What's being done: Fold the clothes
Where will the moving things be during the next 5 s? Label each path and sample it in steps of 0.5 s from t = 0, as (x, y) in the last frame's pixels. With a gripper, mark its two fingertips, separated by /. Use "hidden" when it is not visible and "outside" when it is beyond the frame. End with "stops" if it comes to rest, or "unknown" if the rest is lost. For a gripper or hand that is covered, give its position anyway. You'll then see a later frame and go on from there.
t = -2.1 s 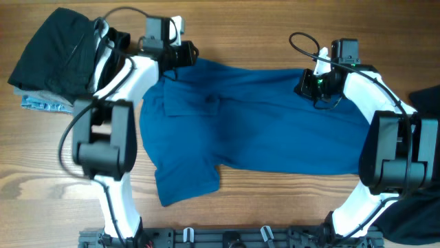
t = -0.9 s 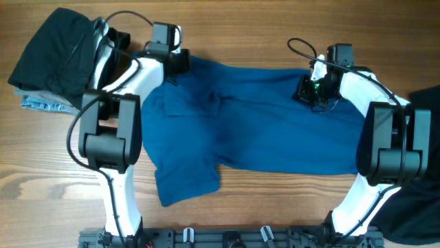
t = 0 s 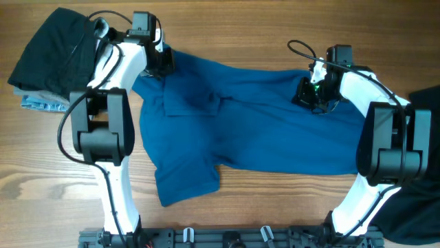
blue polo shirt: (247, 123) (247, 123) (247, 123) (250, 123) (253, 123) (256, 123) (257, 123) (257, 122) (260, 119) (265, 115) (270, 111)
robot's left gripper: (168, 69)/(170, 68) (166, 44)/(188, 42) (158, 83)/(179, 78) (144, 99)/(169, 94) (158, 73)/(174, 70) (139, 107)/(169, 100) (153, 155)/(175, 146) (177, 174)/(177, 173) (175, 150)/(175, 149) (173, 109)/(173, 109) (173, 109)/(173, 109)
robot's right gripper: (293, 101)/(293, 101) (293, 101)/(293, 101) (292, 101)/(294, 102) (320, 97)/(327, 102) (365, 91)/(365, 91) (377, 99)/(377, 100) (373, 96)/(381, 107) (355, 142)/(367, 156) (370, 172)/(378, 186) (367, 170)/(373, 181) (361, 152)/(365, 162)

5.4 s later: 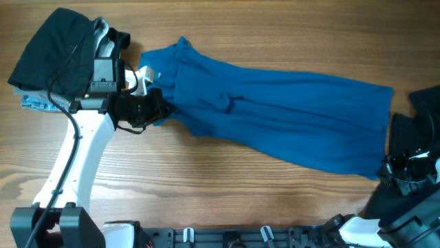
blue polo shirt: (274, 108) (273, 107) (274, 107) (273, 107) (273, 106) (271, 104) (266, 99) (264, 95) stops
robot's left gripper: (173, 109)/(173, 109) (173, 106)/(173, 106) (173, 106)/(173, 106) (173, 106)/(173, 106) (172, 105)/(173, 105) (170, 105)/(170, 105) (162, 95)/(162, 94) (166, 77)/(167, 77) (159, 96)/(174, 90) (160, 91)/(176, 86) (160, 85)/(178, 81)
robot's right gripper: (377, 173)/(379, 177) (384, 136)/(385, 139) (370, 179)/(371, 181) (369, 160)/(371, 168) (365, 155)/(368, 163) (385, 168)/(385, 168) (394, 133)/(395, 134) (396, 98)/(398, 100) (381, 109)/(390, 126) (374, 110)/(387, 125) (374, 110)/(390, 127)

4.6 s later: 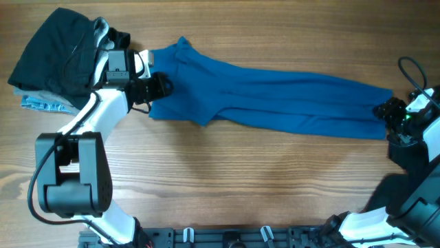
blue polo shirt: (264, 95) (264, 95) (264, 95) (265, 94) (265, 94) (265, 94) (265, 94) (258, 92) (275, 90) (266, 92) (259, 93)
robot's left gripper: (164, 88)/(172, 85) (164, 83)/(179, 80) (178, 77)/(178, 77) (179, 62)/(179, 62) (174, 63)/(190, 61) (146, 98)/(171, 90) stops
robot's right gripper: (374, 109)/(388, 125) (373, 111)/(389, 127) (372, 112)/(388, 129) (371, 113)/(387, 129) (370, 114)/(386, 131) (377, 116)/(397, 133) (375, 112)/(376, 113) (321, 70)/(322, 70) (333, 76)/(336, 77) (335, 75)/(337, 76) (314, 89)/(317, 90)

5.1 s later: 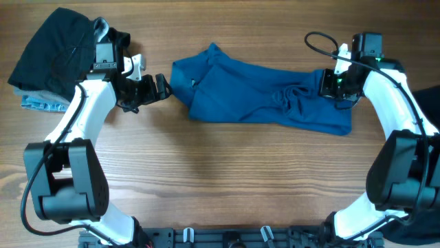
blue polo shirt: (258, 93) (258, 93) (258, 93) (260, 93) (234, 93) (231, 97) (254, 105) (250, 104) (249, 102) (253, 105) (268, 105)
robot's left gripper: (145, 100)/(172, 92) (145, 102)/(172, 93) (161, 99)/(186, 92) (184, 87)/(206, 84) (203, 92)/(204, 92) (215, 72)/(217, 72) (261, 98)/(288, 115) (206, 71)/(207, 71) (214, 101)/(225, 102) (228, 69)/(240, 72) (196, 55)/(218, 54)
robot's right gripper: (321, 91)/(321, 92) (298, 99)/(302, 100) (275, 103)/(276, 103) (293, 100)/(297, 101) (294, 102)/(297, 104) (295, 101)/(298, 102) (334, 110)/(343, 117) (271, 98)/(274, 98) (279, 120)/(279, 120) (276, 100)/(277, 101) (290, 78)/(294, 78)

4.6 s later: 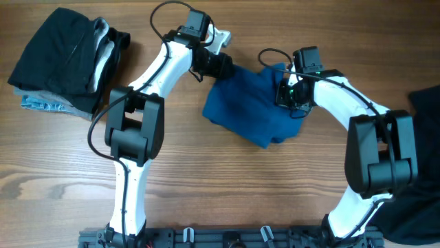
blue polo shirt: (254, 105) (272, 105) (270, 104) (268, 103) (267, 103) (214, 64) (116, 19) (81, 45) stops
robot's left gripper: (221, 70)/(234, 73) (209, 71)/(231, 70) (248, 130)/(272, 119) (217, 104)/(238, 89) (256, 104)/(266, 97) (210, 51)/(211, 50) (74, 22)/(75, 19) (9, 68)/(13, 38) (54, 87)/(109, 97) (84, 80)/(133, 99) (83, 80)/(133, 98)
robot's right gripper: (281, 103)/(282, 103) (292, 76)/(294, 77) (287, 97)/(287, 97) (284, 98)/(285, 98) (282, 108)/(283, 108) (301, 85)/(304, 85) (301, 83)/(303, 84) (300, 87)/(304, 88) (334, 138)/(380, 122) (317, 177)/(356, 168) (304, 141)/(343, 128)

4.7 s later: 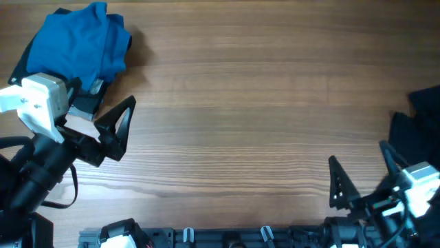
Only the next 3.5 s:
robot's left gripper: (84, 80)/(133, 98) (83, 80)/(133, 98) (84, 80)/(133, 98) (123, 115)/(165, 138) (143, 129)/(176, 147) stops
robot's right gripper: (332, 155)/(380, 141) (297, 135)/(333, 123) stops

